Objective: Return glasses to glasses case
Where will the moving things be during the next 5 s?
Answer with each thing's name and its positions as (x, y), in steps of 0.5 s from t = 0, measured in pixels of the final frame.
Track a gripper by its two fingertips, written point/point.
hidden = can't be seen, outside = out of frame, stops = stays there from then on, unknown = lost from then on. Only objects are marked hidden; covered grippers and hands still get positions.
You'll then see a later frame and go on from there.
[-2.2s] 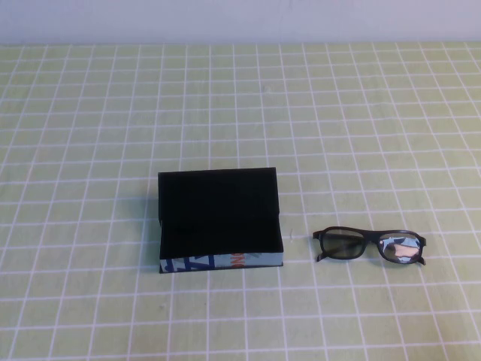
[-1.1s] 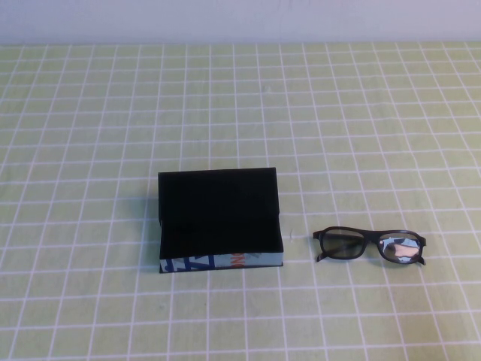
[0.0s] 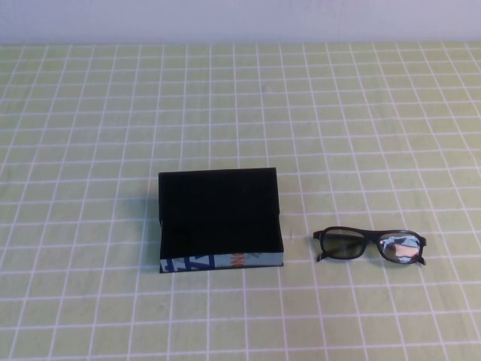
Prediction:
black sunglasses: (370, 245) (370, 245) (370, 245) (370, 245) (370, 245) (370, 245) (370, 244) (369, 246) (367, 242) (349, 216) (286, 199)
robot's left gripper: outside outside outside (29, 221)/(29, 221) (60, 204)/(60, 204) (96, 240)/(96, 240) (98, 239)/(98, 239) (98, 237)/(98, 237) (99, 238)/(99, 238) (101, 246)/(101, 246) (102, 249)/(102, 249)
robot's right gripper: outside outside (474, 124)/(474, 124) (448, 134)/(448, 134) (366, 208)/(366, 208) (370, 232)/(377, 206) (367, 249)/(374, 225) (365, 242)/(370, 231) (367, 241)/(368, 240) (352, 210)/(353, 209) (272, 186)/(272, 185)

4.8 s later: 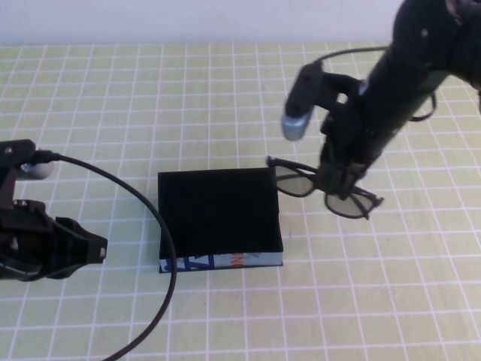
black sunglasses: (324, 188) (230, 215) (227, 222) (224, 228) (223, 232) (223, 235) (222, 235) (222, 235) (221, 235) (220, 234) hidden
black and blue glasses case: (220, 220) (220, 220) (220, 220) (220, 220) (221, 220) (222, 220) (222, 220) (222, 220) (220, 219) (218, 225) (219, 238)
robot's left gripper: (102, 249)/(102, 249) (103, 252)/(103, 252) (104, 256)/(104, 256) (104, 257)/(104, 257) (104, 257)/(104, 257) (115, 259)/(115, 259) (175, 287)/(175, 287) (201, 286)/(201, 286) (198, 275)/(198, 275) (197, 272)/(197, 272) (194, 270)/(194, 270)
robot's right gripper: (321, 185)/(321, 184) (231, 209)/(231, 208) (229, 224)/(229, 223) (224, 226)/(224, 225) (221, 229)/(221, 228) (218, 219)/(219, 211) (271, 120)/(271, 120) (272, 150)/(272, 150) (251, 172)/(251, 172) (239, 175)/(239, 175) (228, 213)/(228, 212)

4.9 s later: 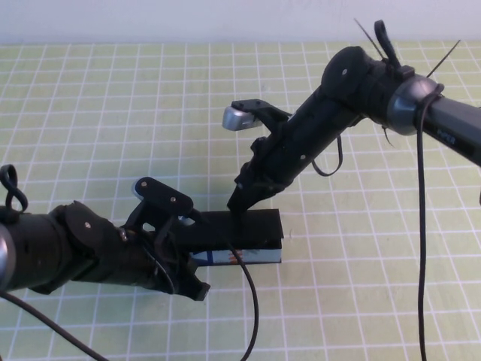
robot's left gripper: (194, 270)/(194, 270) (183, 288)/(183, 288) (39, 314)/(39, 314) outside outside outside outside outside outside (10, 312)/(10, 312) (28, 344)/(28, 344)
robot's right gripper: (233, 208)/(233, 208) (229, 216)/(229, 216) (230, 204)/(230, 204) (252, 119)/(252, 119) outside outside outside outside stops

